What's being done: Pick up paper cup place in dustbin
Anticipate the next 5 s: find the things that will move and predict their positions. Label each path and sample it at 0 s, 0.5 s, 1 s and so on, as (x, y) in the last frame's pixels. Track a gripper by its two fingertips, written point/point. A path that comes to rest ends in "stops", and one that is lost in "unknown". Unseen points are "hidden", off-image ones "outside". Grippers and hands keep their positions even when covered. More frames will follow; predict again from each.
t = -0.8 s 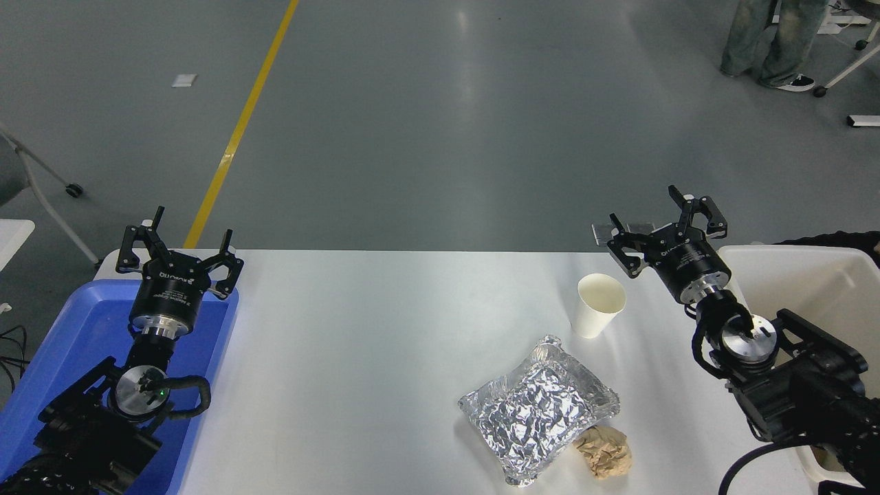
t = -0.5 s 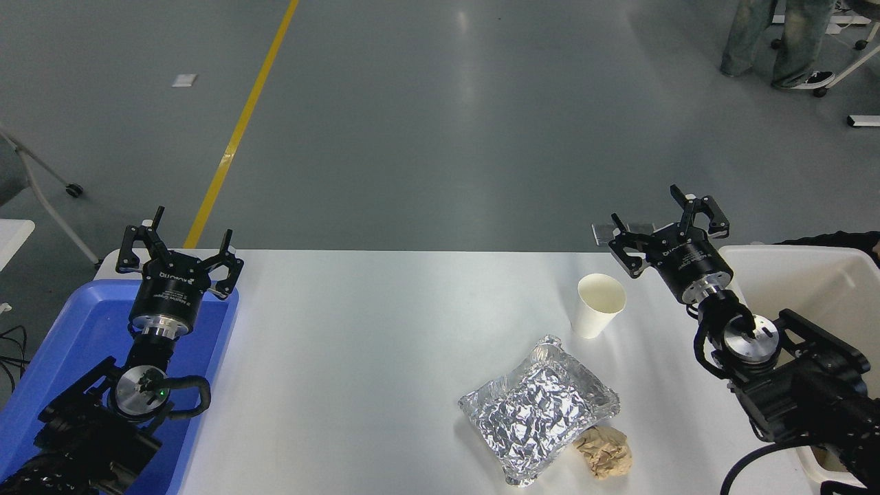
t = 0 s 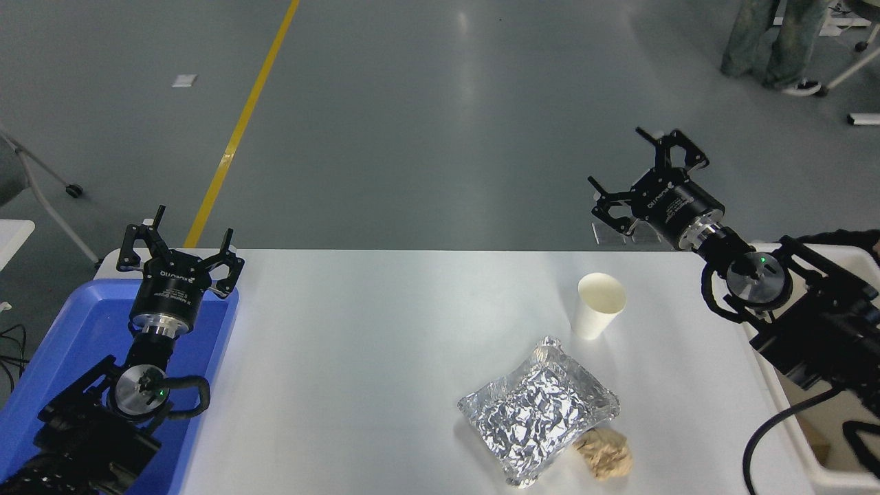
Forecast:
white paper cup: (598, 305) (598, 305) (598, 305) (598, 305) (598, 305) (598, 305) (598, 305) (599, 299) (608, 261) (633, 190) (709, 162)
robot's right gripper: (633, 133)/(588, 178) (514, 115)/(543, 168) (585, 277)/(655, 280) (608, 309)/(692, 302) (591, 260)/(665, 256) (585, 260)/(641, 261) (599, 297)/(625, 298) (619, 307)/(619, 307) (624, 274)/(624, 274) (662, 179)/(662, 179) (731, 138)/(731, 138)

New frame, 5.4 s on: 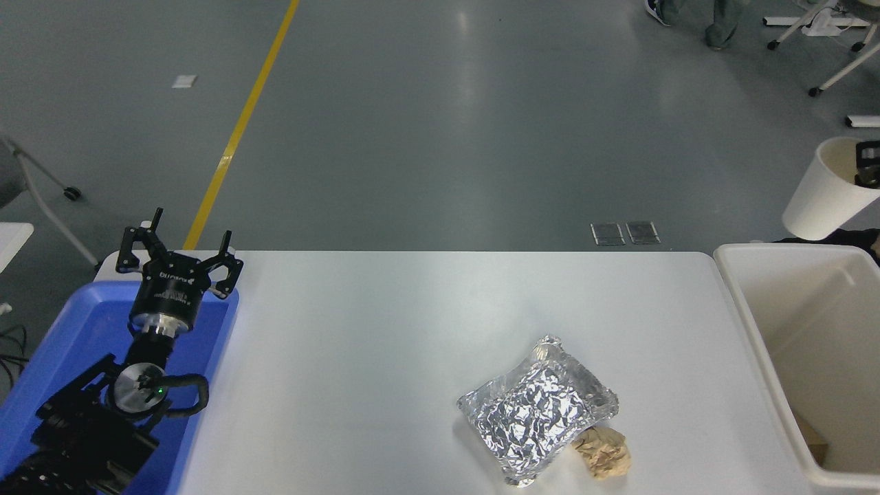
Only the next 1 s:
white paper cup: (829, 188) (840, 299) hidden
robot's right gripper: (879, 196)/(879, 196) (874, 311)/(874, 311) (818, 353)/(878, 386)

